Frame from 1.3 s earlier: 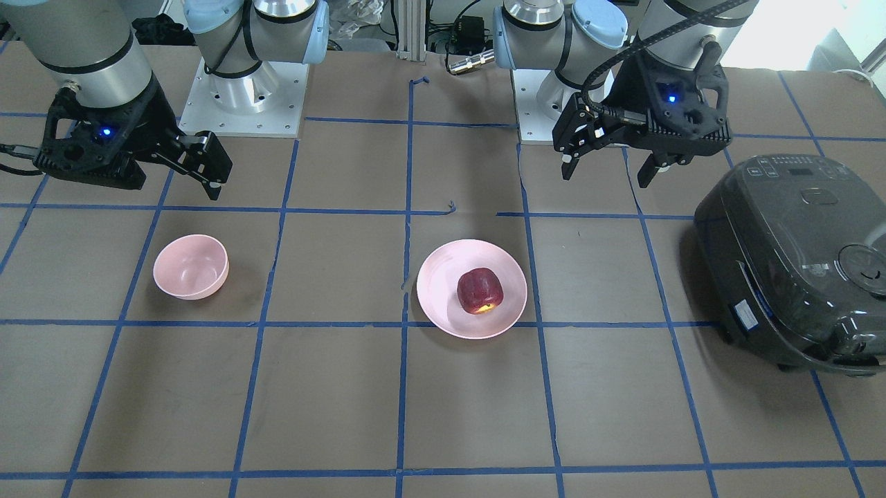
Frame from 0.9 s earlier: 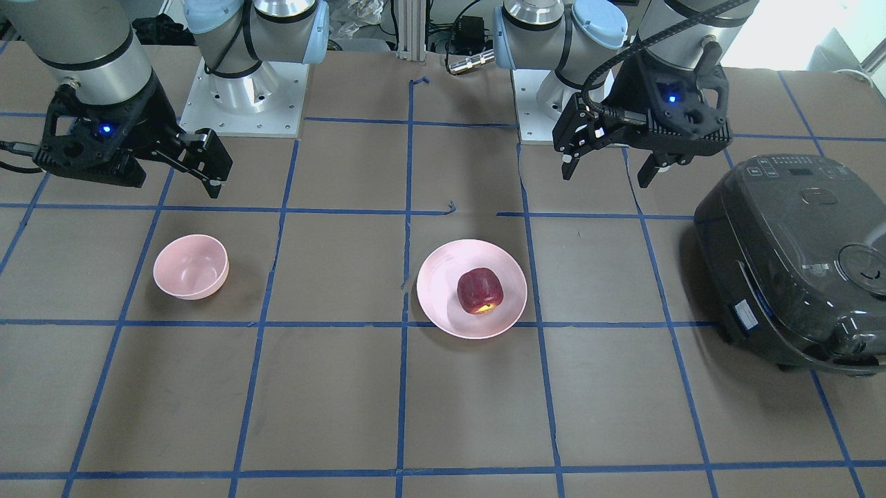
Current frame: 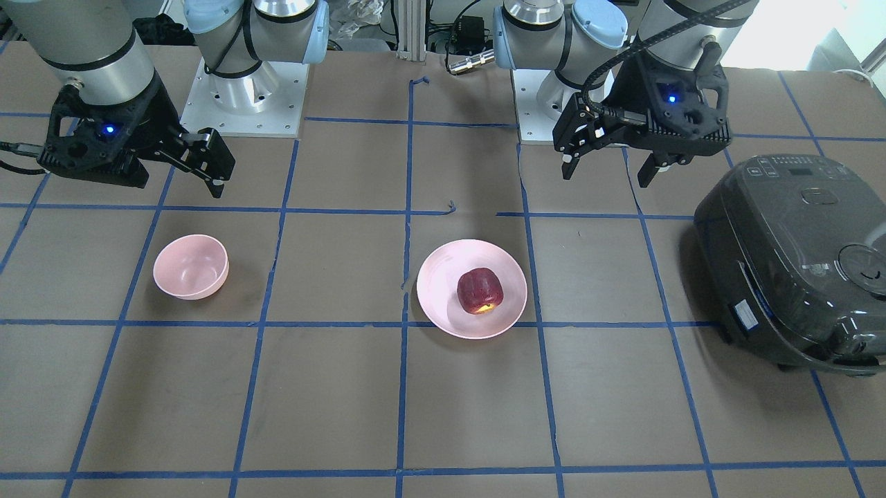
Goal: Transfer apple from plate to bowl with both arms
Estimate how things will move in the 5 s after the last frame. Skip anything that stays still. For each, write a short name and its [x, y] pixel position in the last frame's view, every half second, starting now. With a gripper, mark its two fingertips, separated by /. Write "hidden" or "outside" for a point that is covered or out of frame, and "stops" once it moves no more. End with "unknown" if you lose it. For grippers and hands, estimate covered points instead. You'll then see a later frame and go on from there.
red apple: [479, 290] [479, 290] [479, 290] [479, 290] [479, 290] [479, 290] [479, 290] [479, 290] [479, 290] [465, 294] [433, 283]
small pink bowl: [191, 267] [191, 267] [191, 267] [191, 267] [191, 267] [191, 267] [191, 266] [189, 265] [188, 263] [204, 266] [248, 268]
robot's left gripper: [636, 180]/[567, 173] [637, 180]/[568, 174] [637, 181]/[569, 174] [639, 186]/[571, 183] [572, 198]/[515, 211] [517, 236]/[469, 253] [503, 261]/[460, 279] [499, 279]/[457, 297] [496, 288]/[459, 303] [480, 287]/[443, 304] [432, 272]/[400, 295]
robot's right gripper: [217, 192]/[148, 183] [216, 192]/[147, 183] [215, 192]/[146, 182] [216, 193]/[147, 183] [198, 221]/[132, 211] [185, 252]/[123, 258] [172, 259]/[119, 262] [184, 263]/[138, 265] [176, 266]/[159, 267] [180, 273]/[177, 273] [247, 266]/[244, 267]

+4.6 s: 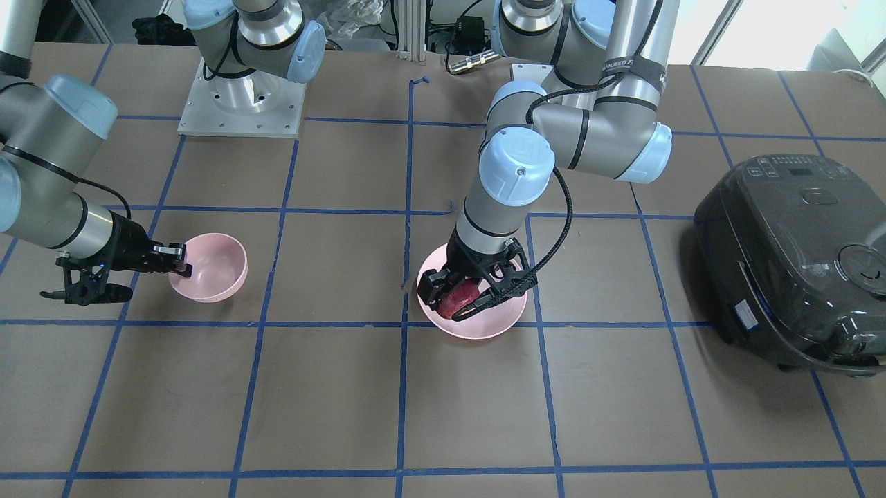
red apple: [461, 295] [422, 279] [383, 264] [360, 256] [343, 253] [336, 257] [334, 271] stops
small pink bowl: [209, 267] [262, 268] [315, 269] [333, 271] stops
robot's left gripper: [469, 285]/[433, 303] [416, 265]/[385, 290] [385, 250]/[357, 277] [363, 233]/[333, 260] [350, 231]/[319, 256] [346, 242]/[317, 267] [344, 243]/[311, 267] [347, 244]/[307, 269] [365, 209]/[318, 229] [478, 162]/[421, 176] [591, 181]/[522, 185]
robot's right gripper: [191, 272]/[188, 272] [272, 267]/[269, 267] [312, 269]/[309, 269] [311, 272]/[287, 272] [232, 269]/[180, 263] [192, 252]/[135, 245] [182, 224]/[122, 214] [194, 200]/[129, 191] [224, 188]/[157, 183] [226, 183]/[160, 178] [213, 180]/[143, 175]

